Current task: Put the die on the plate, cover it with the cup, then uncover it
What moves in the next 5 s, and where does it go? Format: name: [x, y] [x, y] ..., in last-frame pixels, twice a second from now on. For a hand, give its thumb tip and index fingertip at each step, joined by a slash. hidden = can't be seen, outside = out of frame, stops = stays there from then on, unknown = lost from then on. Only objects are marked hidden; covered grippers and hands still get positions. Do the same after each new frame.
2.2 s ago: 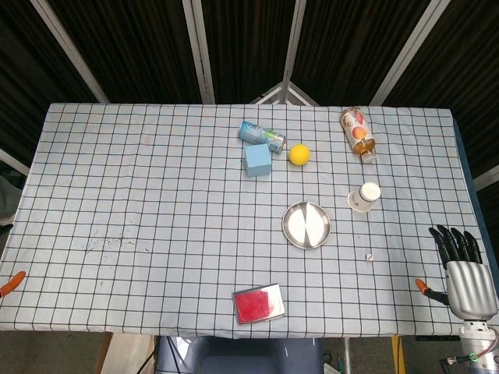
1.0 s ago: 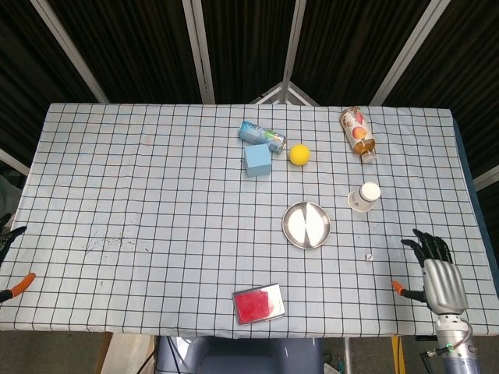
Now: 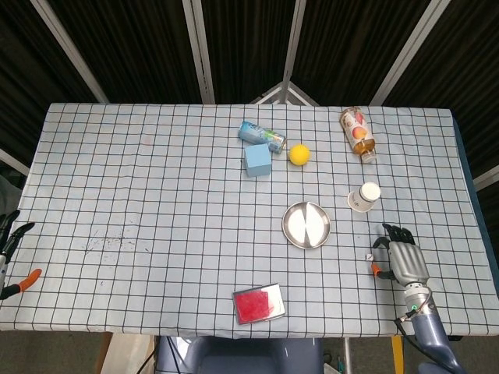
small white die: [370, 257] [370, 258] [369, 258] [369, 256] [347, 236] [305, 222] [298, 223] [305, 225] [310, 225] stops
right robot hand: [373, 265]/[373, 247] [371, 264]/[372, 251] [369, 263]/[371, 254] [368, 261]/[371, 252] [347, 241]/[349, 232] [306, 226]/[307, 217] [299, 227]/[299, 218] [305, 230]/[304, 217] [315, 219]/[313, 188] [335, 211]/[335, 171] [357, 209]/[359, 173]

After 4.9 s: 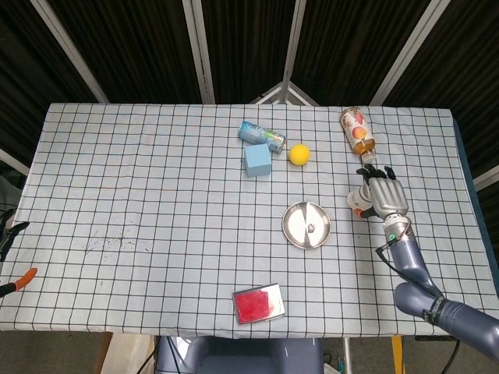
white paper cup: [363, 197] [363, 197] [365, 201] [366, 202] [344, 204] [322, 213] [312, 223] [307, 221] [303, 212] [305, 216] [306, 229]
right robot hand: [356, 210]/[358, 171] [365, 208]/[366, 179] [367, 207]/[369, 185] [369, 207]/[371, 186] [348, 210]/[347, 187] [326, 220]/[322, 196] [318, 230]/[312, 206] [312, 229]/[308, 206] [308, 221]/[304, 197] [309, 224]/[305, 202] [312, 240]/[304, 217]

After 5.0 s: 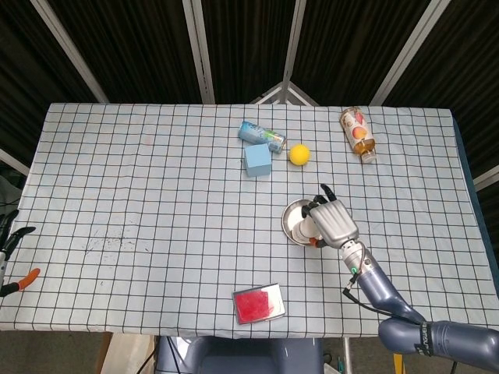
white paper cup: [306, 229] [301, 220] [310, 213] [317, 224] [295, 229] [298, 214] [312, 216] [306, 227] [301, 212] [323, 193] [353, 197]
round metal plate: [305, 222] [305, 222] [307, 220] [313, 226] [309, 232] [303, 231] [303, 218] [307, 225] stops
right robot hand: [312, 240]/[304, 217] [304, 228]/[298, 206] [313, 222]/[309, 199] [321, 233]/[317, 210] [299, 238]/[292, 215] [301, 221]/[298, 199] [315, 224]/[313, 203] [310, 236]/[306, 213] [305, 221]/[301, 199] [327, 202]/[325, 180] [355, 208]/[352, 180]

